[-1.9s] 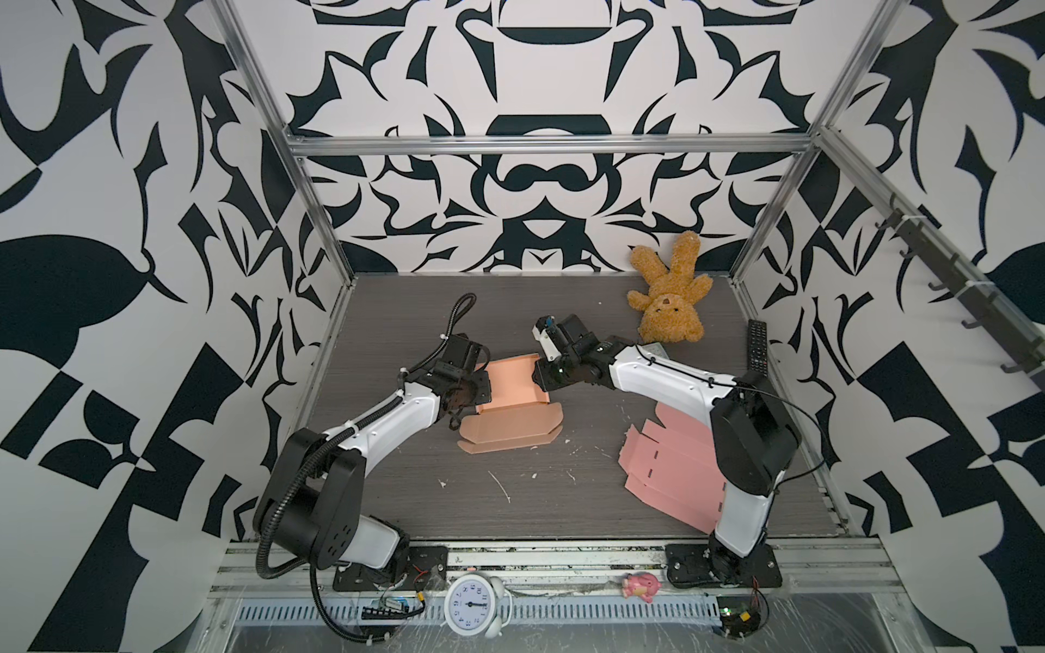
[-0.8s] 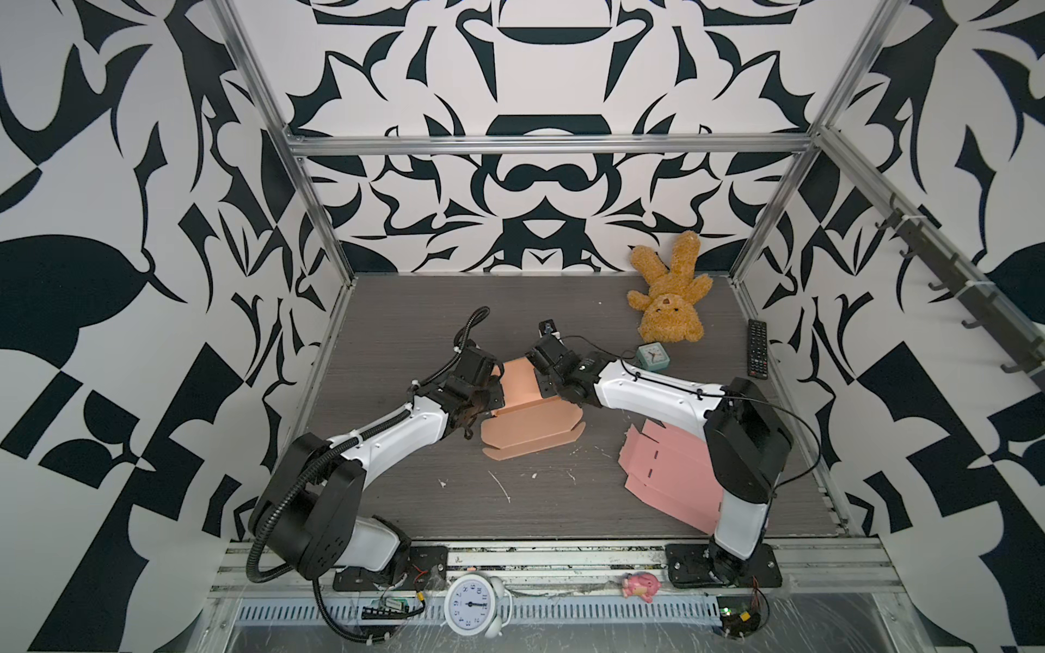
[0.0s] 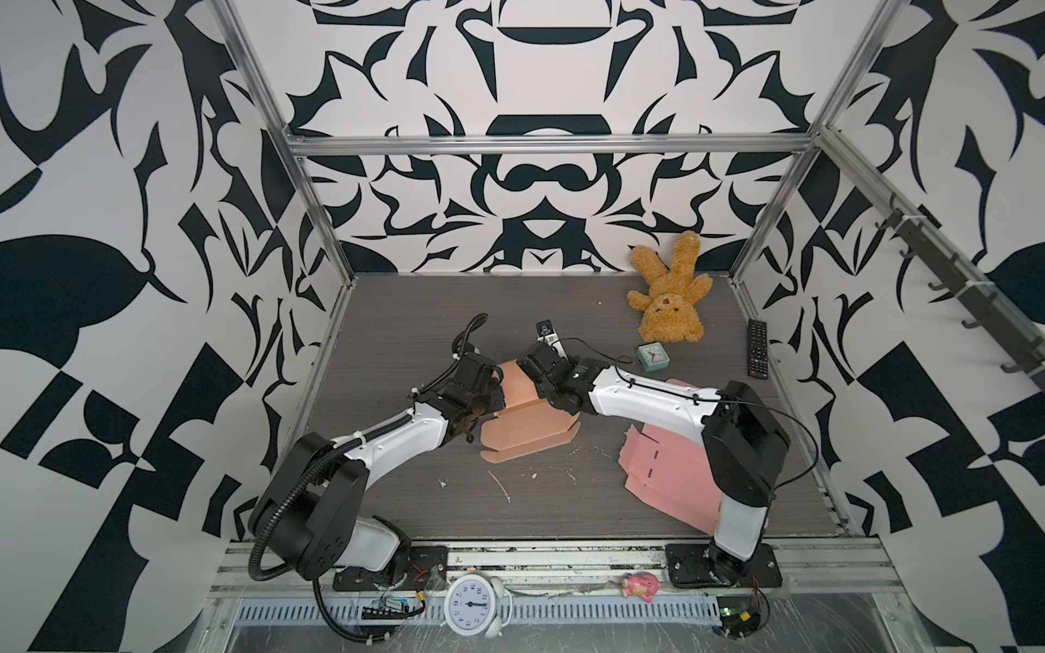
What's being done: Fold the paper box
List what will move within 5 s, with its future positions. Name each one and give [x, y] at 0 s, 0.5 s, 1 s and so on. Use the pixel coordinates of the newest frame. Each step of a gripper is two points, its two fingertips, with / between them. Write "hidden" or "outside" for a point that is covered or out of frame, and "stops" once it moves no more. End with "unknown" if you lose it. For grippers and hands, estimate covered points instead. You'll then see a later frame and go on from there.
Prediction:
orange paper box: [526, 413] [522, 416] [525, 423] [530, 436] [532, 446] [532, 444] [529, 432] [530, 420] [536, 410] stops
robot's left gripper: [489, 392]/[494, 391] [486, 394]/[490, 393] [494, 389]/[498, 389] [513, 395]/[517, 397] [512, 403]/[518, 405] [510, 404]/[520, 407] [495, 403]/[512, 406] [465, 416]/[493, 412] [474, 438]/[501, 425] [487, 433]/[503, 421] [496, 424]/[502, 419]
robot's right gripper: [552, 366]/[563, 363] [546, 373]/[573, 367] [543, 368]/[574, 357] [543, 378]/[567, 363] [538, 397]/[559, 384] [539, 398]/[558, 386] [541, 397]/[555, 389] [549, 392]/[563, 387] [558, 392]/[571, 390] stops

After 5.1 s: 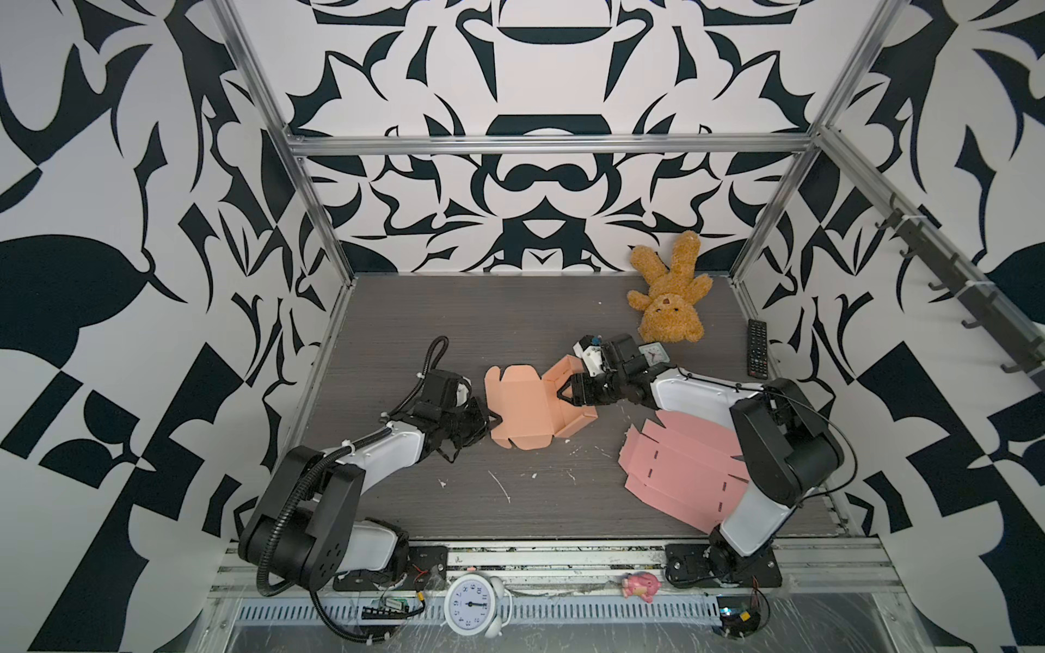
orange paper box: [537, 405] [534, 404] [535, 403] [537, 406] [540, 423] [539, 437] [538, 435] stops
robot's left gripper: [497, 423]/[501, 419] [497, 419]/[498, 418] [495, 409]/[496, 408] [500, 400]/[502, 400] [509, 412]/[512, 413] [507, 415]/[509, 416] [506, 413]/[508, 414] [505, 408]/[507, 409] [504, 409]/[507, 410] [498, 404]/[512, 412] [478, 426]/[503, 433]
robot's right gripper: [558, 395]/[574, 394] [563, 398]/[588, 397] [581, 395]/[614, 394] [592, 395]/[625, 387] [557, 391]/[578, 368] [550, 390]/[563, 366] [546, 400]/[556, 382] [544, 399]/[548, 389] [548, 391]/[549, 388] [551, 390]/[551, 389] [560, 387]/[560, 386]

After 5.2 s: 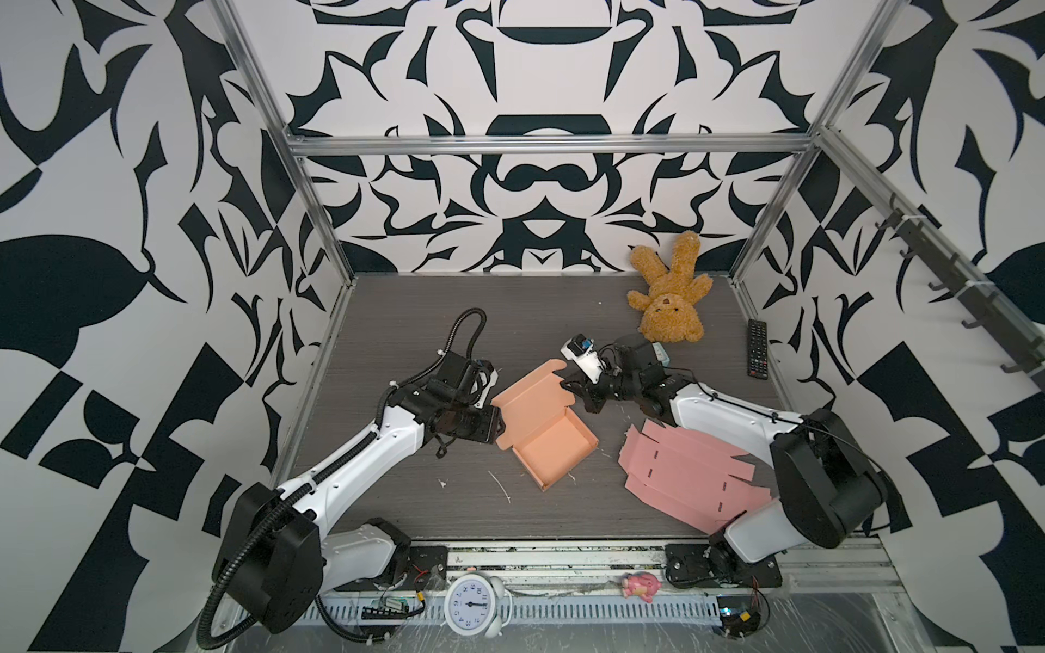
orange paper box: [542, 424] [544, 421] [543, 414] [541, 400] [542, 392] [547, 394] stops
robot's left gripper: [486, 426]/[504, 429] [497, 424]/[501, 424] [500, 415]/[501, 416] [498, 395]/[499, 395] [504, 382]/[505, 383] [510, 386]/[511, 386] [516, 393]/[517, 393] [514, 389]/[515, 389] [512, 367]/[513, 367] [516, 375]/[517, 376] [518, 381]/[519, 381]
robot's right gripper: [561, 384]/[562, 384] [564, 382]/[565, 382] [569, 378]/[570, 378] [573, 379]/[576, 377] [571, 389]/[575, 386] [574, 387]/[583, 382] [580, 375]/[584, 373] stops

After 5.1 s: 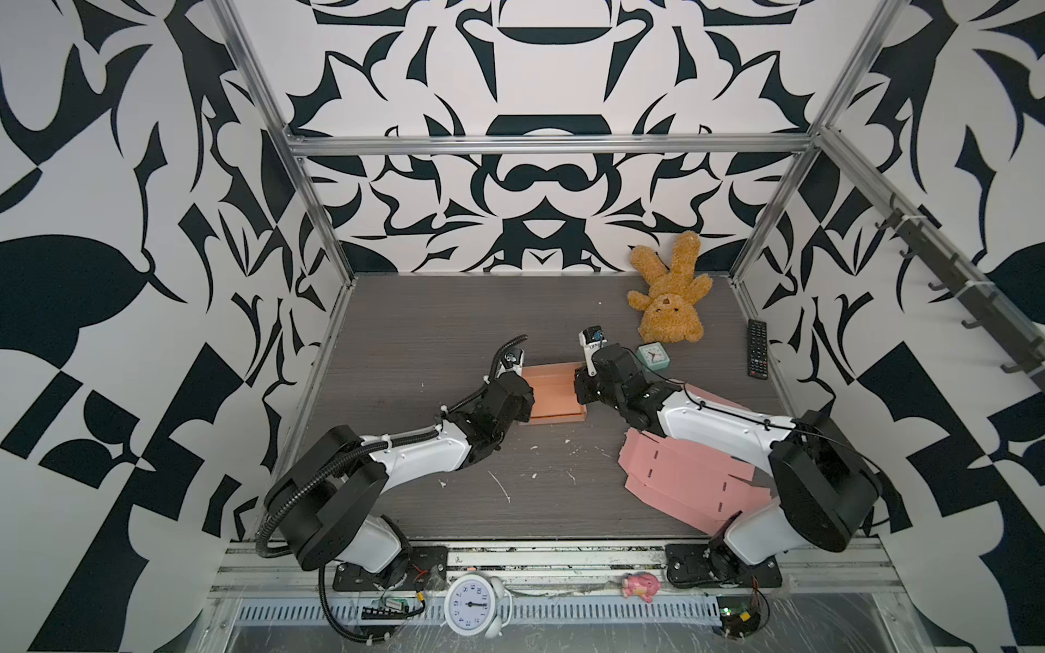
robot's left gripper: [519, 382]/[520, 382] [523, 385]/[524, 386] [529, 388]/[530, 388] [530, 389]/[532, 389] [529, 395]/[531, 395] [527, 400]/[532, 402] [524, 413]/[546, 420] [526, 423]/[554, 437] [525, 402]/[555, 411] [519, 413]/[546, 411] [521, 413]/[545, 411]
robot's right gripper: [575, 373]/[580, 371] [579, 379]/[585, 378] [583, 389]/[594, 386] [592, 396]/[609, 392] [598, 393]/[614, 388] [590, 373]/[610, 366] [571, 387]/[590, 381] [568, 390]/[587, 384] [571, 397]/[589, 391] [576, 406]/[593, 400] [578, 410]/[596, 404]

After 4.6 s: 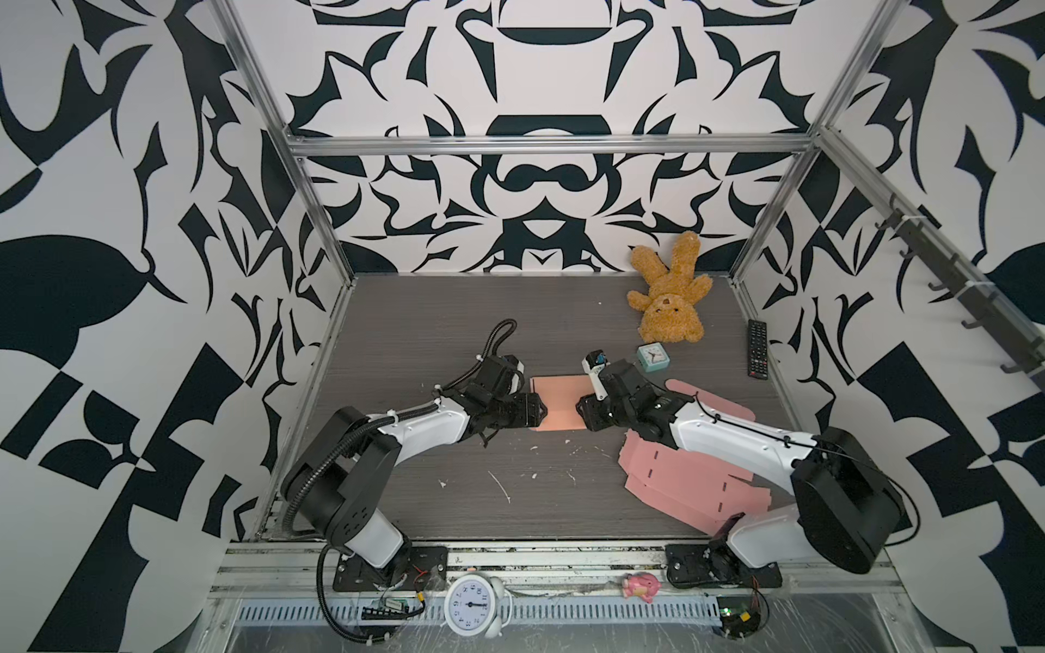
robot's left gripper: [520, 413]/[546, 411] [522, 413]/[545, 411] [523, 413]/[544, 411] [519, 404]/[544, 404] [523, 420]/[548, 422] [526, 426]/[550, 428] [533, 429]/[557, 431] [535, 428]/[559, 430] [534, 432]/[556, 434] [534, 430]/[555, 432] [520, 424]/[543, 423]
robot's right gripper: [577, 408]/[594, 402] [579, 409]/[597, 403] [585, 407]/[603, 403] [589, 414]/[608, 411] [590, 425]/[613, 423] [583, 427]/[605, 425] stops

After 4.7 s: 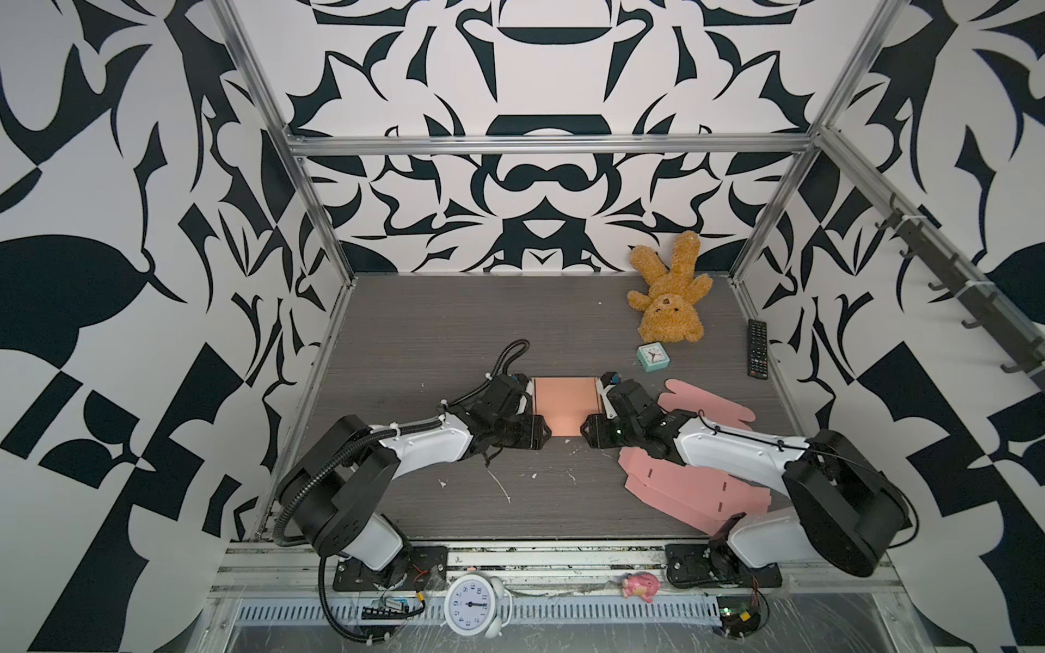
robot's left gripper: [527, 432]/[550, 433] [526, 412]/[549, 411] [527, 411]/[547, 409] [530, 410]/[548, 407] [530, 410]/[548, 407] [515, 397]/[534, 394] [532, 361]/[551, 357] [535, 374]/[553, 370] [538, 395]/[556, 392] [533, 415]/[551, 412] [528, 423]/[547, 421]

